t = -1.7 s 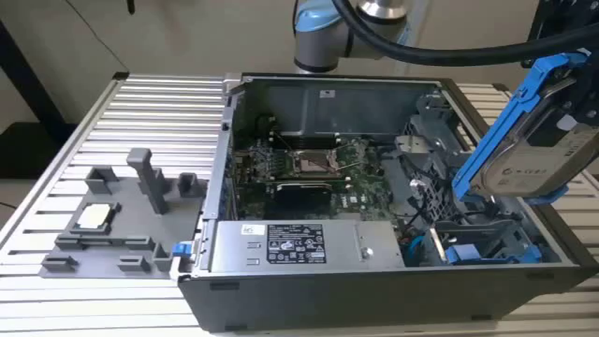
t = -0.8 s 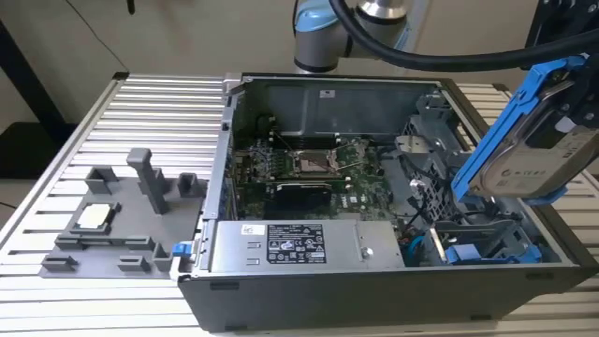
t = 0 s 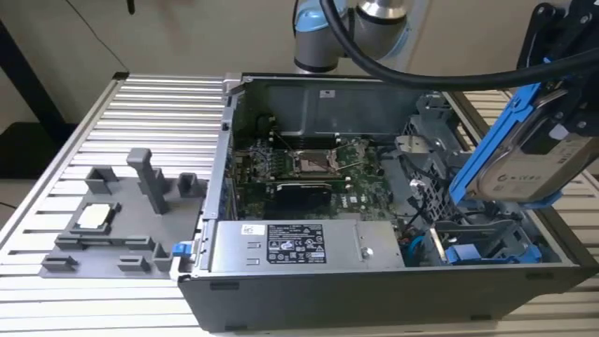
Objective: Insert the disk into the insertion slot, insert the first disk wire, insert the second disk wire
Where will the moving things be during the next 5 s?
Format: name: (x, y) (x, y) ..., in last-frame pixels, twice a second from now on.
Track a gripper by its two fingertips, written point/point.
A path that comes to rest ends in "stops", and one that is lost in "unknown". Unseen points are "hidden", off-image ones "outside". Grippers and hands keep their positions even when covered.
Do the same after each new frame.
hard disk in blue caddy: (537, 145) (535, 148) (534, 152) (532, 155) (530, 159) (527, 163) (525, 167) (522, 171) (520, 176) (518, 180) (515, 184)
gripper: (517, 134)/(532, 151) (515, 138)/(529, 155) (513, 142)/(527, 159) (512, 146)/(526, 163) (510, 150)/(524, 167) (509, 154)/(522, 171) (507, 158)/(521, 175) (506, 163)/(519, 180) (505, 167)/(518, 184) (502, 171)/(515, 188) (501, 176)/(514, 192)

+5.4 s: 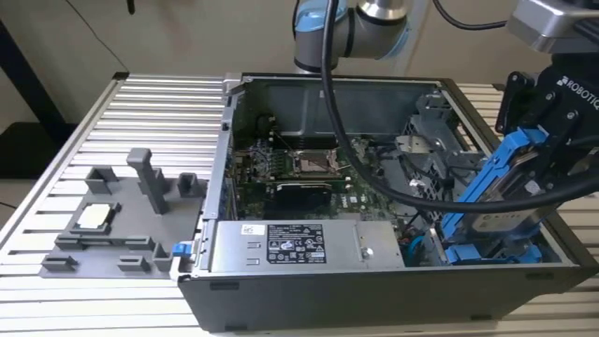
hard disk in blue caddy: (513, 188) (511, 192) (509, 194) (508, 196) (507, 197) (506, 199) (504, 201) (502, 203) (499, 207) (495, 212) (492, 216)
gripper: (499, 179)/(511, 196) (496, 183)/(508, 200) (495, 184)/(507, 201) (494, 185)/(506, 202) (494, 187)/(506, 204) (492, 189)/(504, 206) (490, 190)/(501, 206) (486, 191)/(497, 208) (482, 195)/(493, 212) (478, 200)/(488, 217) (474, 205)/(484, 221)

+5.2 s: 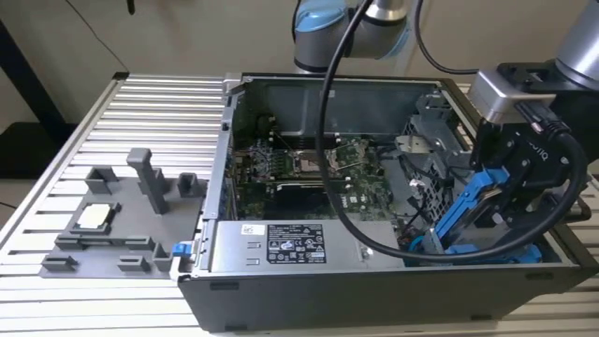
hard disk in blue caddy: (490, 218) (487, 225) (483, 232) (479, 239) (475, 246) stops
gripper: (473, 207)/(483, 223) (471, 209)/(481, 225) (471, 209)/(480, 225) (471, 209)/(481, 226) (470, 206)/(483, 228) (474, 201)/(487, 223) (482, 189)/(497, 212) (485, 185)/(500, 207) (491, 185)/(506, 207) (502, 183)/(518, 205) (514, 180)/(531, 203)

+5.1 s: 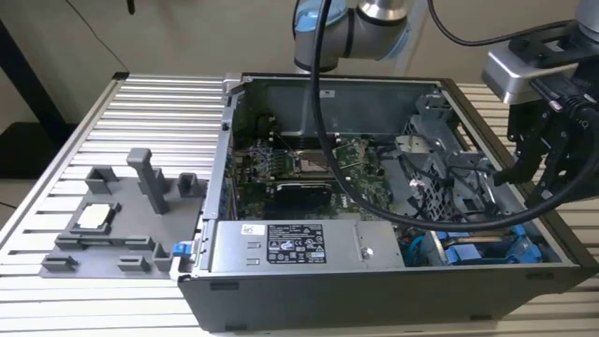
gripper: (517, 180)/(534, 202) (521, 178)/(539, 200) (522, 178)/(541, 200) (517, 175)/(536, 195) (510, 172)/(528, 192) (503, 168)/(521, 187) (499, 167)/(517, 186) (496, 167)/(514, 185) (494, 167)/(512, 184) (494, 167)/(512, 184) (499, 172)/(506, 180)

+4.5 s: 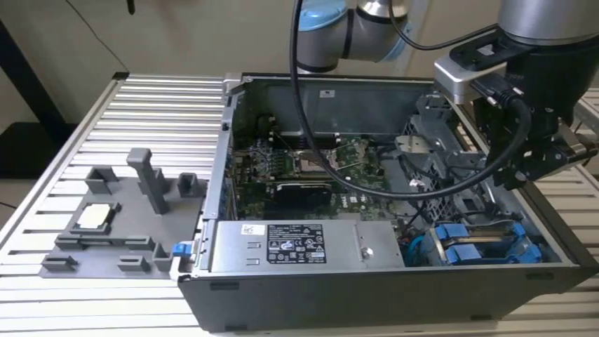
black disk wire: (466, 172) (466, 171) (466, 171) (467, 171) (468, 172) (469, 172) (471, 174) (473, 178) (475, 181) stops
gripper: (494, 167)/(512, 184) (499, 172)/(506, 180) (500, 173)/(505, 179) (500, 173)/(505, 179) (500, 174)/(505, 179) (501, 176)/(506, 181) (503, 181)/(509, 186) (507, 188)/(512, 193) (510, 195)/(516, 201) (513, 200)/(519, 207) (516, 204)/(522, 210)

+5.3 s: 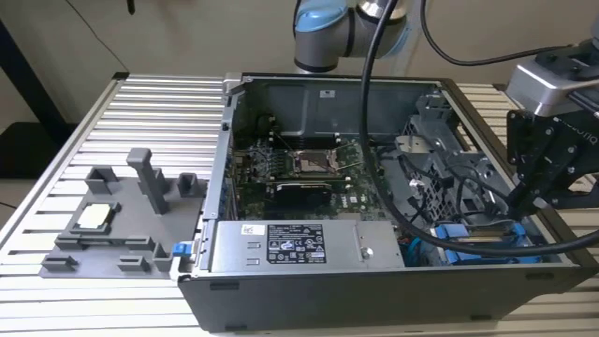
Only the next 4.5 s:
gripper: (516, 204)/(522, 210) (512, 200)/(518, 206) (508, 197)/(513, 204) (510, 197)/(515, 204) (510, 198)/(514, 204) (507, 198)/(512, 205) (506, 200)/(510, 207) (506, 205)/(510, 211) stops

